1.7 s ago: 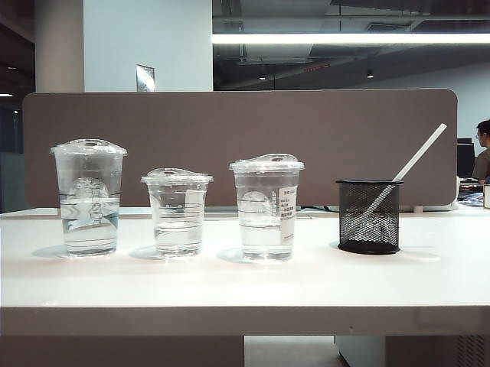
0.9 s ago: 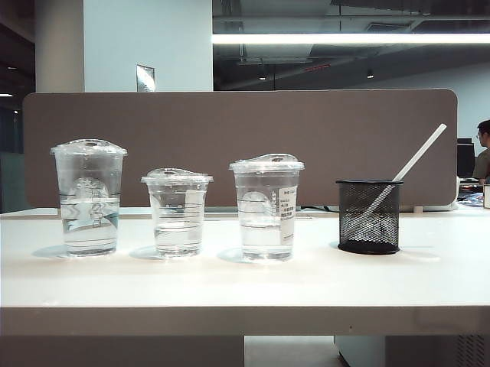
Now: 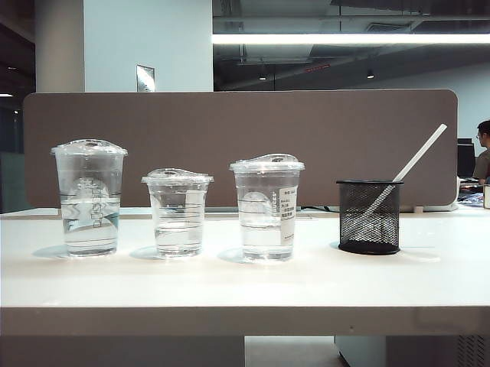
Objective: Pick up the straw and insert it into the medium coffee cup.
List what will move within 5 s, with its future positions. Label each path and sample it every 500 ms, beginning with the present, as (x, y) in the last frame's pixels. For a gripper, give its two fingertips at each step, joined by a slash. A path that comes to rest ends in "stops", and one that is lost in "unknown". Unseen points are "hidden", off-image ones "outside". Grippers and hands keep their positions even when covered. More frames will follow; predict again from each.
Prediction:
robot's right gripper: outside outside outside outside outside (453, 105)/(454, 105) (488, 148)/(488, 148) (480, 171)/(481, 171) (472, 178)/(488, 179) (480, 156)/outside (461, 195)/(488, 196)

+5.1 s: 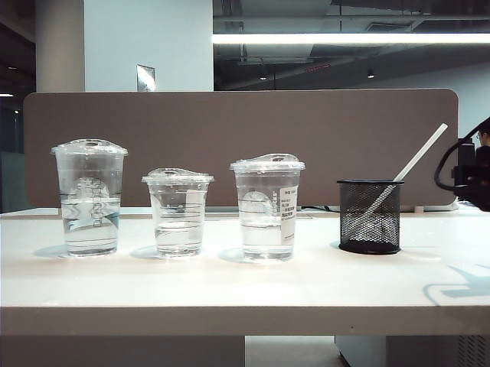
white straw: (394, 183) (394, 183) (394, 183) (394, 183) (394, 183) (394, 183) (394, 183) (392, 182) (386, 176) (380, 161) (369, 80)
black mesh pen holder: (369, 216) (369, 216) (369, 216) (369, 216) (369, 216) (369, 216) (369, 216) (369, 216) (369, 216) (367, 216) (358, 216)
robot's right gripper: (457, 199)/(485, 201) (437, 184)/(463, 187) (423, 165)/(447, 168) (404, 149)/(435, 152) (405, 150)/(438, 156) (418, 163)/(453, 171) (417, 159)/(452, 168) (404, 163)/(434, 173) (404, 161)/(410, 163) (385, 139)/(386, 139) (377, 49)/(378, 49)

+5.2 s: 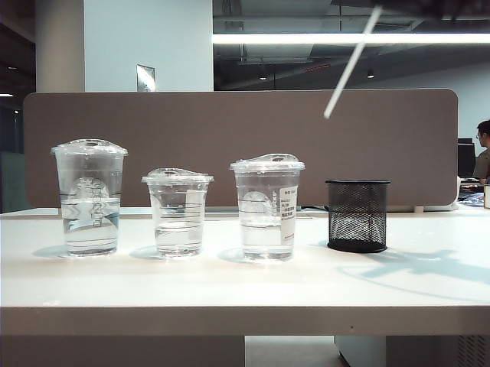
white straw: (361, 44) (312, 20) (294, 55) (294, 70) (291, 92) (277, 171) stops
robot's right gripper: (370, 4)/(371, 5) outside (289, 33)/(292, 35) (288, 40)/(292, 43) (286, 61)/(289, 63) (271, 50)/(304, 69) outside outside outside outside outside

